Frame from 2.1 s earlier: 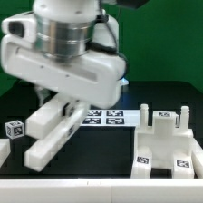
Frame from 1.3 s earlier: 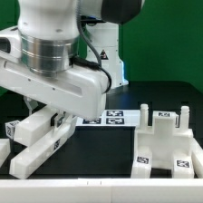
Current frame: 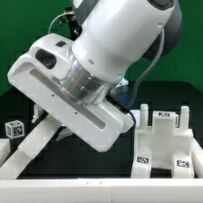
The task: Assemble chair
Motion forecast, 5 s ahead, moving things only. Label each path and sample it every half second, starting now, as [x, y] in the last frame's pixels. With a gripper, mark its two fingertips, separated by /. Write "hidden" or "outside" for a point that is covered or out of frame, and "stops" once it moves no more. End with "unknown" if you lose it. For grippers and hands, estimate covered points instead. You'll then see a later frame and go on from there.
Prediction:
white chair backrest: [34, 143] [34, 145] [42, 152] [42, 152] [42, 152] [42, 152] [42, 152] [42, 152] [42, 151] [44, 143] [53, 117]
gripper: [40, 125]/[53, 136] [36, 124]/[55, 139] [33, 120]/[63, 142] [41, 123]/[75, 139] [35, 118]/[70, 125] [31, 129]/[66, 135] [37, 144]/[71, 150] [44, 156]/[77, 164] [49, 158]/[70, 162] [54, 154]/[68, 157] [68, 112]/[84, 114]

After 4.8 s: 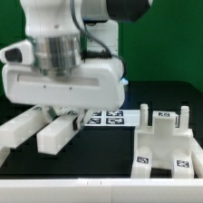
white chair backrest: [49, 122] [60, 109] [87, 87] [121, 84] [148, 83] [165, 85] [165, 92] [165, 97] [164, 98] [162, 99] [160, 100]
white chair seat with legs: [163, 145] [163, 145] [163, 145] [163, 145] [163, 145] [163, 145] [163, 145] [163, 145] [162, 146] [160, 146] [157, 147]
gripper: [59, 127]/[74, 129] [70, 112]/[85, 114] [100, 91]/[118, 92] [124, 85]/[141, 86] [177, 84]/[195, 85] [180, 86]/[198, 87] [177, 92]/[195, 92] [177, 101]/[194, 101] [179, 100]/[197, 102] [178, 101]/[195, 102] [173, 103]/[191, 104]

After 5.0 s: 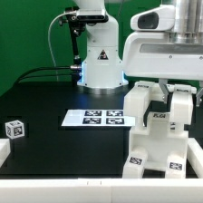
white chair backrest: [160, 100] [156, 105] [151, 111] [147, 115] [143, 119] [140, 122] stops
white chair seat with legs: [157, 147] [152, 147] [148, 147] [144, 147] [139, 147] [136, 147] stops
gripper: [173, 103]/[191, 104] [170, 106]/[188, 107] [164, 117]/[181, 118] [157, 117]/[185, 119] [151, 116]/[190, 120] [153, 93]/[194, 95] [154, 90]/[195, 92] [162, 82]/[200, 83] [165, 83]/[201, 84] [168, 77]/[201, 78] [165, 85]/[198, 87]

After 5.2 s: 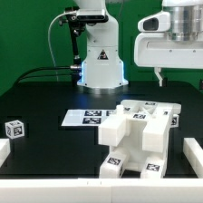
white cube nut: [171, 120] [171, 120] [171, 120] [171, 120] [171, 120] [172, 120] [173, 118] [161, 101] [140, 91] [128, 94] [103, 95]
gripper: [168, 87]/[199, 89] [164, 93]/[194, 95] [166, 96]/[195, 99] [162, 105]/[190, 107] [158, 116]/[185, 119] [161, 120]/[186, 124] [166, 121]/[182, 123] [153, 100]/[169, 101] [136, 94]/[152, 94] [114, 96]/[130, 95] [96, 97]/[112, 96]

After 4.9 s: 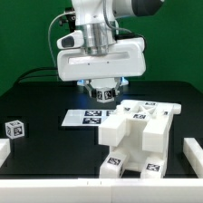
white cube nut: [105, 95] [92, 94] [86, 98] [73, 106] [61, 116] [53, 127] [48, 133] stops
gripper: [96, 97]/[113, 96] [81, 97]/[97, 95] [75, 101]/[91, 100] [60, 111]/[75, 111] [49, 120]/[64, 120] [46, 127]/[59, 129] [39, 133]/[52, 136] [35, 132]/[56, 137] [38, 129]/[65, 132] [38, 130]/[65, 132] [38, 129]/[66, 128]

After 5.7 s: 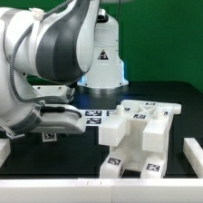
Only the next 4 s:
white cube nut: [49, 133] [48, 133] [49, 131] [48, 128] [47, 124] [51, 129] [52, 131] stops
gripper: [34, 132]/[61, 133] [36, 131]/[62, 135] [43, 132]/[54, 134] [41, 131]/[52, 132] [37, 125]/[50, 126] [44, 126]/[56, 128] [44, 127]/[55, 130] [38, 126]/[62, 131] [17, 120]/[46, 123]

